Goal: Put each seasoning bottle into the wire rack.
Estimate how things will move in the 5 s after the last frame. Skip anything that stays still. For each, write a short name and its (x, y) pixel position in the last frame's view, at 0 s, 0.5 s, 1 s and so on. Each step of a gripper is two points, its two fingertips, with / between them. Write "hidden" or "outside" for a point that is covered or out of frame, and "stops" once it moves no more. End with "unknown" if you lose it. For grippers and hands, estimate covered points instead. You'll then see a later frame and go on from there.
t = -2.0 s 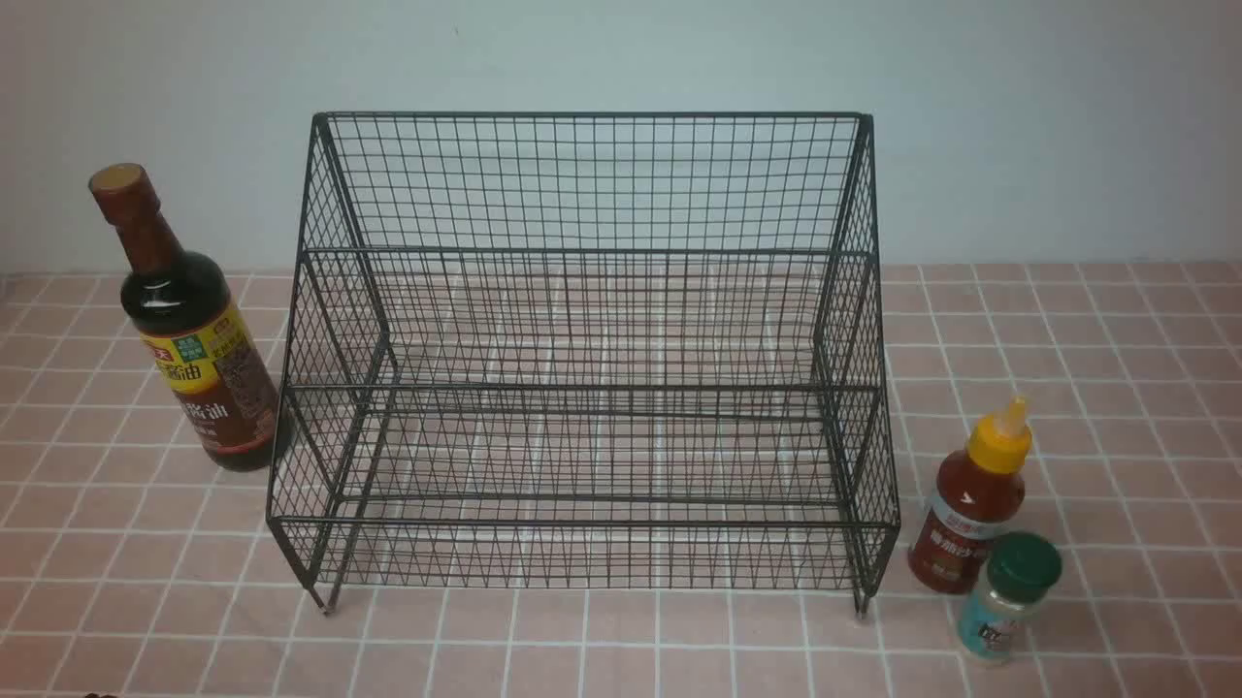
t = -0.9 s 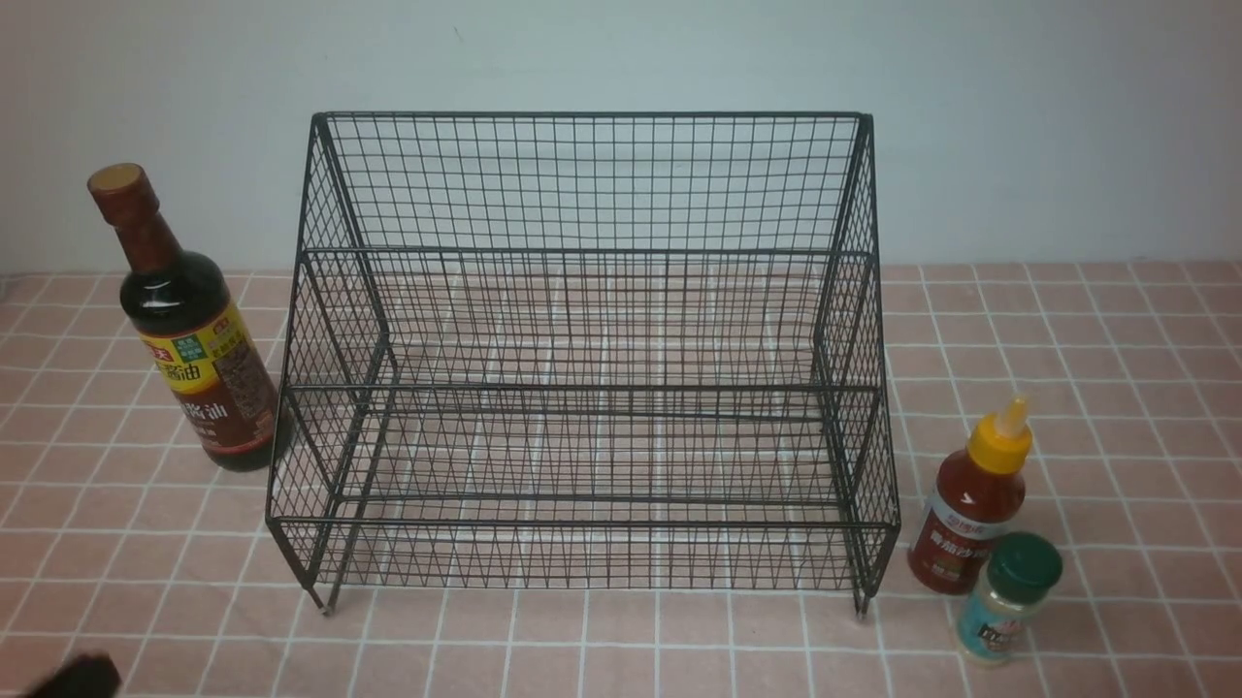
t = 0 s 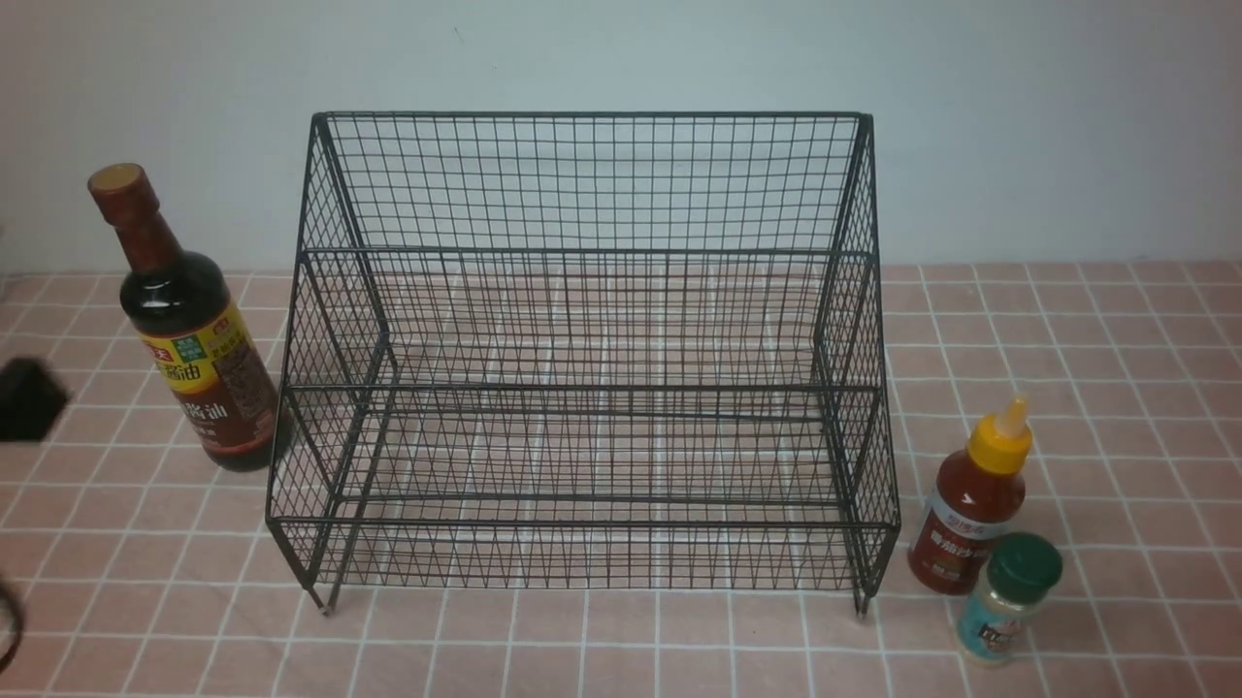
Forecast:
dark soy sauce bottle: (196, 337) (196, 337) (196, 337) (196, 337) (175, 303) (74, 157) (64, 130) (280, 183) (322, 252) (361, 328) (364, 329)
robot's left gripper: outside (50, 42)/(164, 51) (31, 98)/(147, 95) (102, 168)/(202, 162) (142, 181)/(185, 179) outside outside outside (343, 24)/(391, 33) (361, 166)/(404, 175) (350, 160)/(406, 172)

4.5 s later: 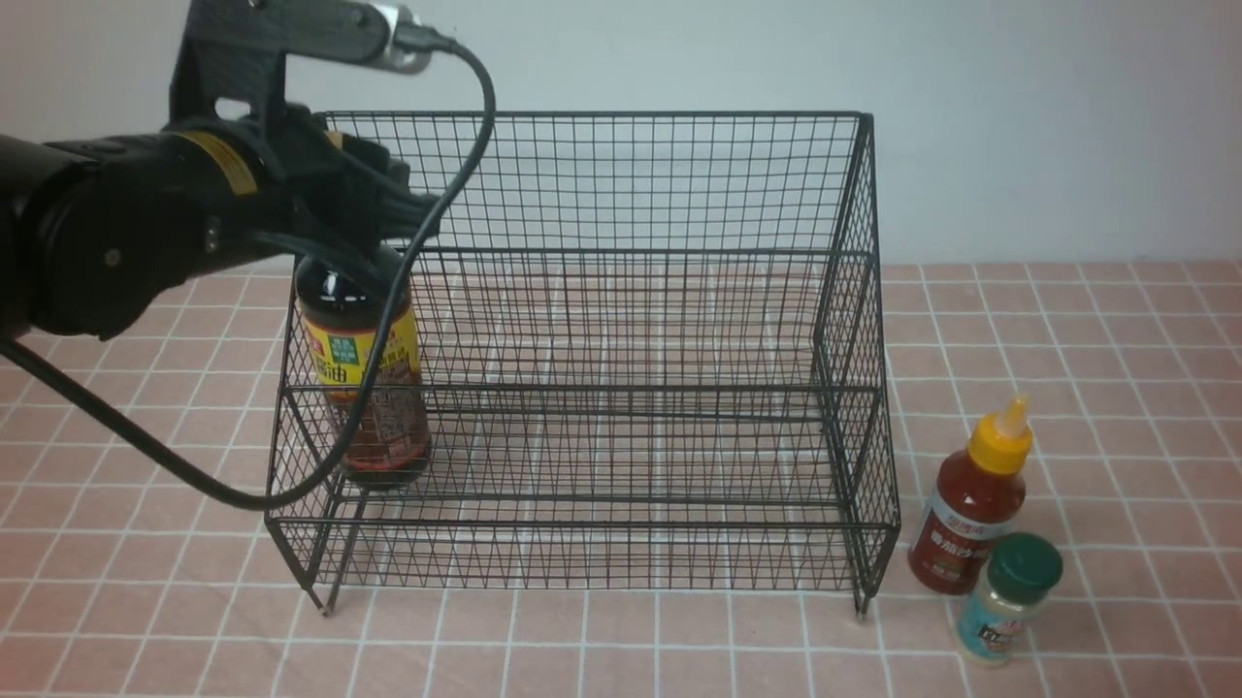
red sauce bottle with yellow cap: (970, 506) (970, 506) (970, 506) (970, 506) (970, 506) (970, 506) (970, 506) (971, 506) (975, 505) (977, 416) (977, 215)
robot's left gripper: (361, 166)/(404, 175) (350, 160)/(406, 172) (266, 34)/(340, 49) outside (6, 294)/(6, 294) (41, 576)/(41, 576) stops
robot's right gripper: outside outside outside outside outside outside outside (1060, 399)/(1116, 390) (978, 431)/(1058, 419) (983, 371)/(1028, 362) (1027, 89)/(1079, 65)

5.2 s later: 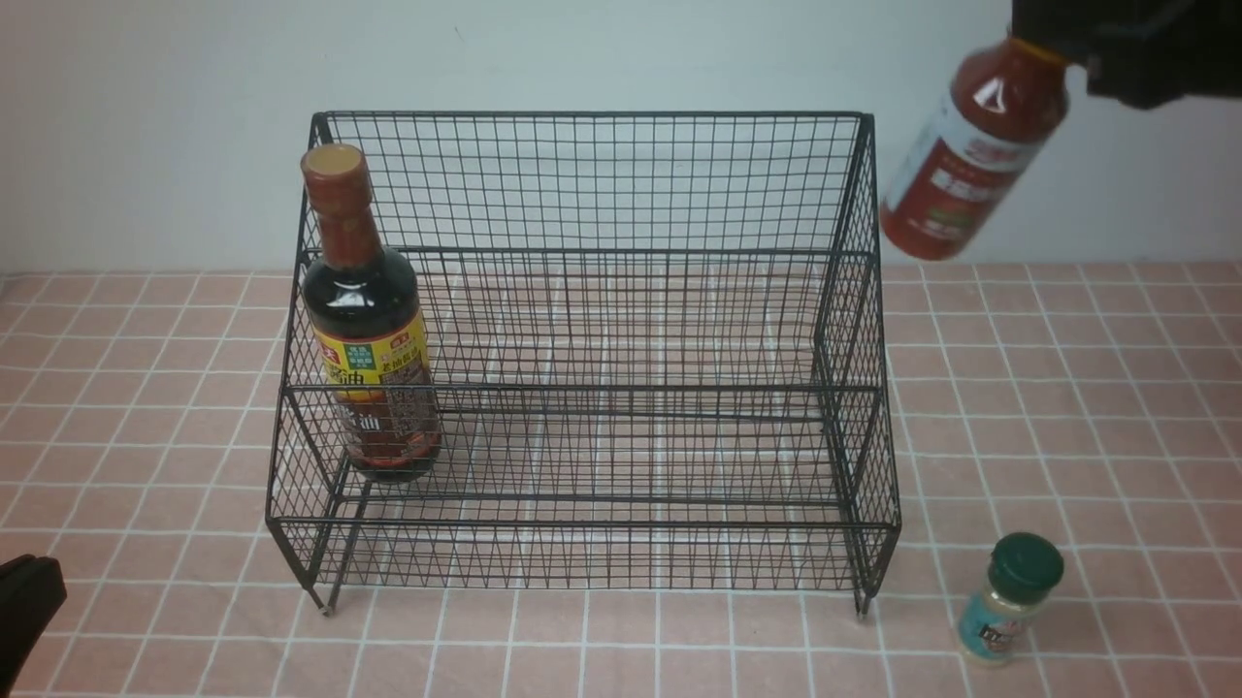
red sauce bottle with yellow cap: (984, 130) (890, 223) (797, 315) (781, 357) (777, 392) (774, 403) stops
robot's right gripper: (1028, 2)/outside (828, 124)/(869, 104) (782, 227)/(818, 210) (766, 302)/(798, 279) (763, 319)/(793, 296) (761, 335)/(791, 312) (756, 334)/(793, 307) (762, 291)/(812, 255) (963, 327)/(1033, 292) (1045, 551)/(1124, 526) (977, 550)/(1056, 526)

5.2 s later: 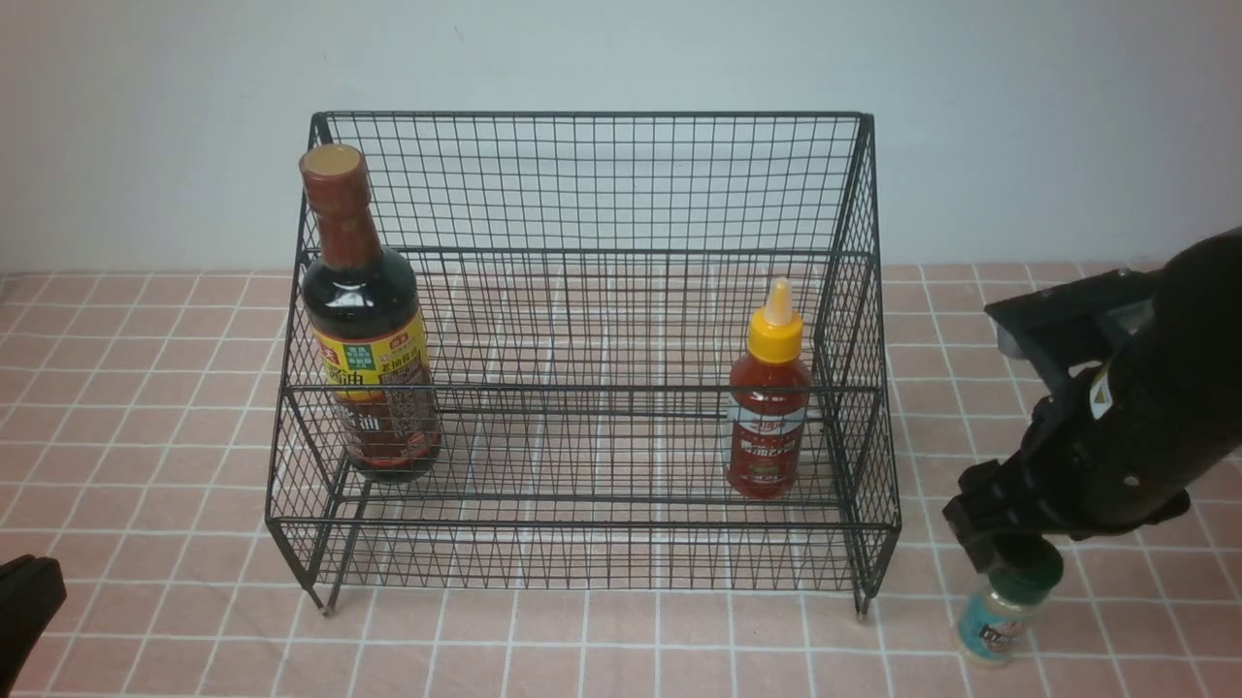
spice shaker with green cap: (1009, 597) (1009, 597) (1023, 589) (894, 462) (796, 436) (786, 471) (780, 494) (781, 499) stops
robot's left gripper: (45, 581)/(45, 581) (45, 581)/(45, 581) (45, 581)/(45, 581) (45, 580)/(45, 580) (44, 573)/(44, 573) (44, 572)/(44, 572) (44, 572)/(44, 572) (44, 572)/(44, 572) (44, 572)/(44, 572) (44, 572)/(44, 572) (42, 550)/(42, 550)
robot's right gripper: (980, 553)/(1061, 527) (973, 571)/(1051, 545) (999, 558)/(1054, 540) (957, 239)/(1021, 217) (773, 395)/(829, 368) (753, 440)/(809, 418) (746, 469)/(799, 446) (739, 475)/(805, 442) (757, 420)/(828, 385) outside outside

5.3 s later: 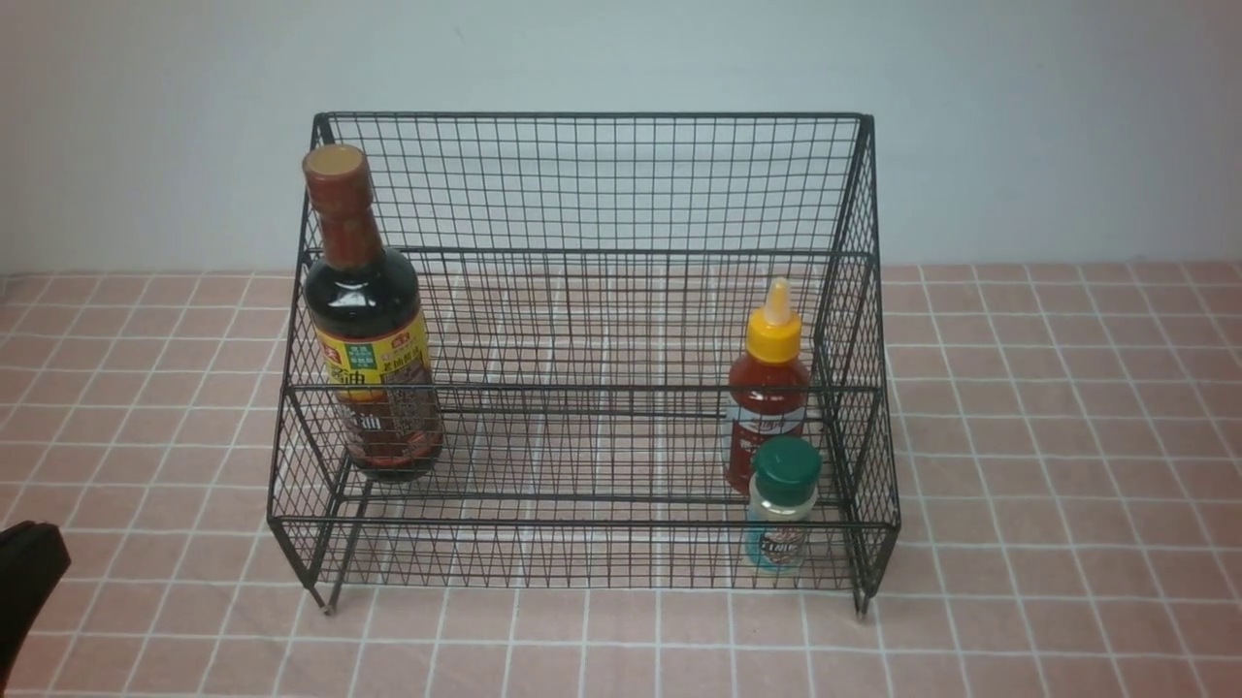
robot's left gripper: (50, 547)/(50, 547) (54, 554)/(54, 554) (54, 594)/(54, 594) outside stops

